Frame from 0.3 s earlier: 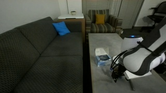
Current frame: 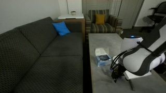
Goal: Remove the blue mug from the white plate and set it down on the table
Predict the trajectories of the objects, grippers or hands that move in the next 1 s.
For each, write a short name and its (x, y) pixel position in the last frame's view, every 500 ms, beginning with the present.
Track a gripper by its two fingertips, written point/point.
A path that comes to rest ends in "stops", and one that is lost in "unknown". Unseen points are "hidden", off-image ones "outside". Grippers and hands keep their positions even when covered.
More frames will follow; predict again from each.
gripper: (126, 79)/(116, 81) (125, 78)/(115, 80) (126, 69)/(115, 72)

